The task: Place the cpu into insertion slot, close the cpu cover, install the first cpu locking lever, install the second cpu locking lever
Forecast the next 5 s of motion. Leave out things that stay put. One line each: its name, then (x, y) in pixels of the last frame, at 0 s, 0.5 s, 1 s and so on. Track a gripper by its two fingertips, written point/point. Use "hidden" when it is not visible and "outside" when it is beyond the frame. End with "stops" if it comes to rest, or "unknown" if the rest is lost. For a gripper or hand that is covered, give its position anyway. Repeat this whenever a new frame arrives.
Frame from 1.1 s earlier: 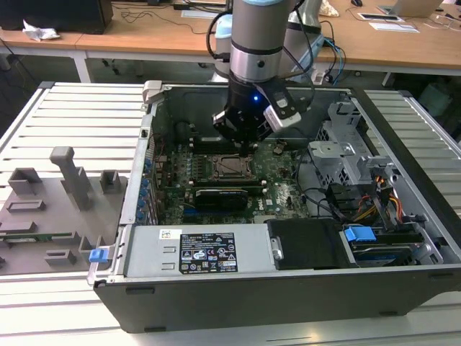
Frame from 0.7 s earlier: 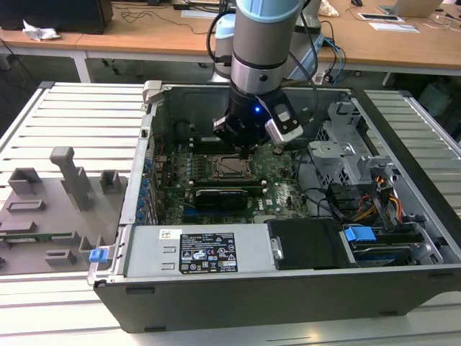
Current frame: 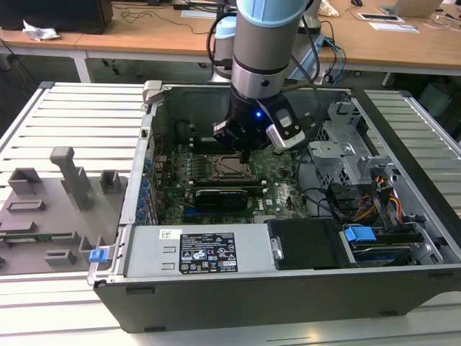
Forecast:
gripper: (244, 161)/(243, 161) (244, 163)/(244, 163) (245, 166)/(244, 166) (238, 168)/(237, 168) (230, 172)/(229, 172) (224, 174)/(224, 174) (224, 174)/(224, 174) (224, 174)/(223, 174) (222, 174)/(221, 174) stops

